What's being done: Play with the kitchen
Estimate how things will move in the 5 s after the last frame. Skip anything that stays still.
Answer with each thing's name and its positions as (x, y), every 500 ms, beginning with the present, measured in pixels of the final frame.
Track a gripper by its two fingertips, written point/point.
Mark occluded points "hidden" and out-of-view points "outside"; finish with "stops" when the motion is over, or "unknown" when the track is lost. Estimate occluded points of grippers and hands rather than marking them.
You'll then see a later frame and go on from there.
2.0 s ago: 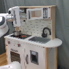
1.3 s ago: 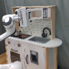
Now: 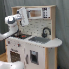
white microwave door: (38, 13) (39, 13) (39, 13) (40, 13) stops
gripper: (30, 12)/(32, 19) (31, 11)/(32, 18) (32, 10)/(34, 17) (30, 10)/(33, 16) (29, 9)/(31, 15) (26, 11)/(29, 16) (22, 13)/(25, 19) (17, 16)/(20, 21) (13, 21)/(16, 25) (11, 24)/(15, 28) (9, 27)/(13, 30)

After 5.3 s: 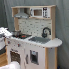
gripper: (8, 29)/(12, 32) (8, 31)/(13, 34) (10, 33)/(14, 35) (11, 35)/(16, 37) (11, 38)/(16, 39) (14, 44)/(19, 44) (17, 45)/(22, 46) (17, 45)/(21, 46) (19, 45)/(19, 45) stops

